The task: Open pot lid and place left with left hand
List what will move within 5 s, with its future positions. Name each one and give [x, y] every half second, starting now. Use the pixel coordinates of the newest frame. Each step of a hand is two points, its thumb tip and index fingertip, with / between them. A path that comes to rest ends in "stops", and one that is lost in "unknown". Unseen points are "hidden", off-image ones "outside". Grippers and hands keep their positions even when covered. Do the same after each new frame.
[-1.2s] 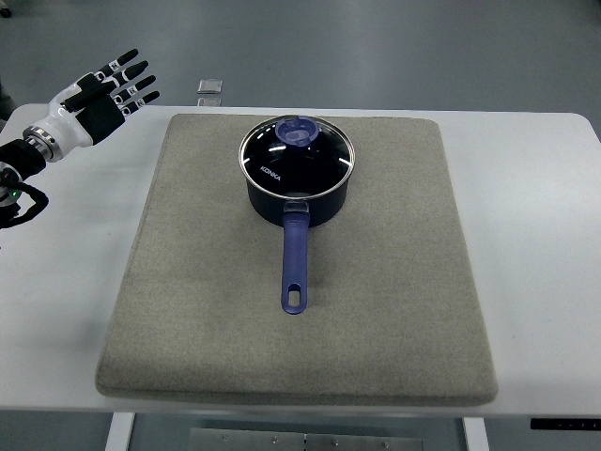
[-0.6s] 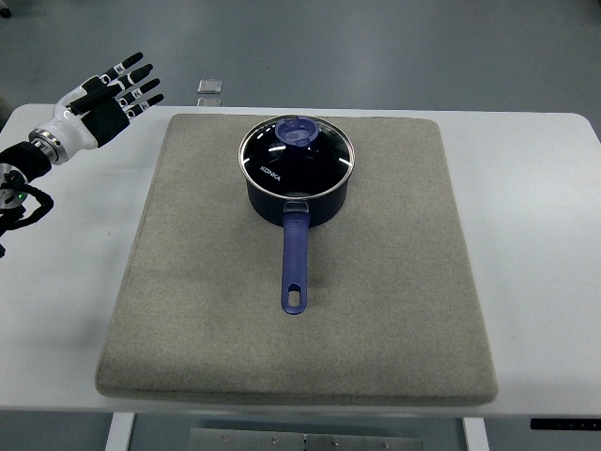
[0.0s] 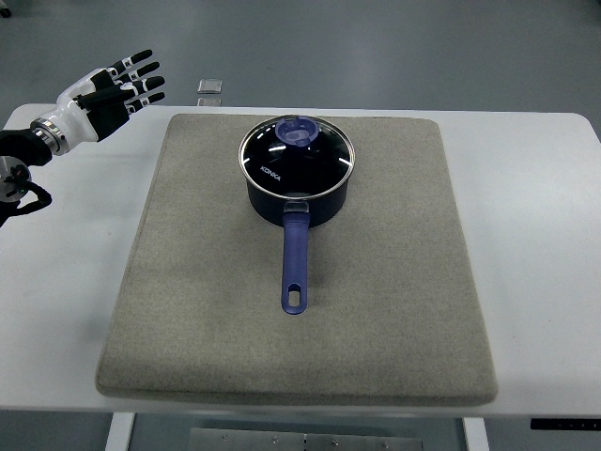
glass pot lid with blue knob: [297, 156] [297, 156] [297, 156] [297, 156] [298, 155] [298, 155] [300, 155] [302, 152] [308, 137] [270, 121] [214, 128]
left robot hand: [163, 81]/[151, 53] [181, 88]/[182, 43] [200, 96]/[213, 34] [238, 114]/[270, 52] [289, 139]/[344, 88] [285, 145]/[338, 102] [286, 147]/[329, 112] [289, 145]/[322, 118] [293, 129]/[326, 104] [258, 116]/[286, 89] [204, 124]/[227, 97]

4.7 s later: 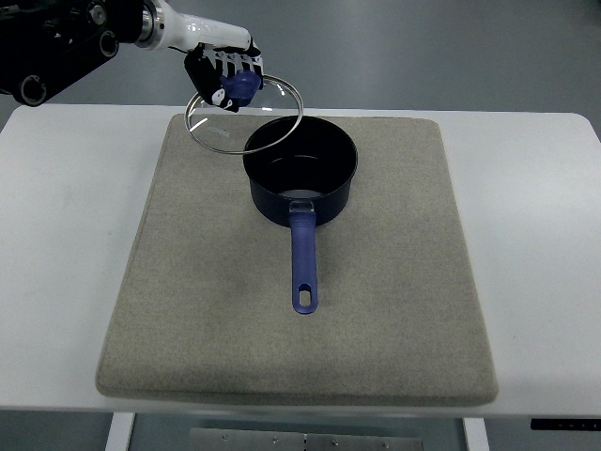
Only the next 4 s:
glass pot lid with blue knob: [244, 114] [191, 139] [185, 160] [191, 166] [195, 171] stops
left robot hand: [234, 109]/[258, 83] [181, 136]/[203, 108] [176, 157]/[196, 130] [187, 150]/[208, 98] [196, 137]/[215, 68] [200, 102]/[200, 46] [196, 76]/[188, 34] [181, 65]/[177, 35] [173, 59]/[170, 36]

